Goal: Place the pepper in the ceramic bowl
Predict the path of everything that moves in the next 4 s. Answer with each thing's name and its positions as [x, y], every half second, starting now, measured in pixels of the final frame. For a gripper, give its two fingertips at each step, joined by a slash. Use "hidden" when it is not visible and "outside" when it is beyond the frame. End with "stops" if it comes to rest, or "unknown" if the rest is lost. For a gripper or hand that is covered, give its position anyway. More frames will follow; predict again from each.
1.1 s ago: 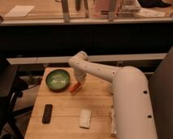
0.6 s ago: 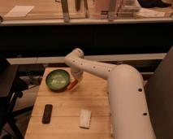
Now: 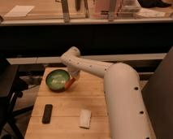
red pepper: [70, 83] [69, 83] [68, 83] [67, 82] [66, 82] stops
robot gripper: [72, 78]/[76, 80] [71, 78]/[75, 80] [70, 77]/[74, 80] [69, 77]/[73, 80] [68, 77]/[72, 80] stops

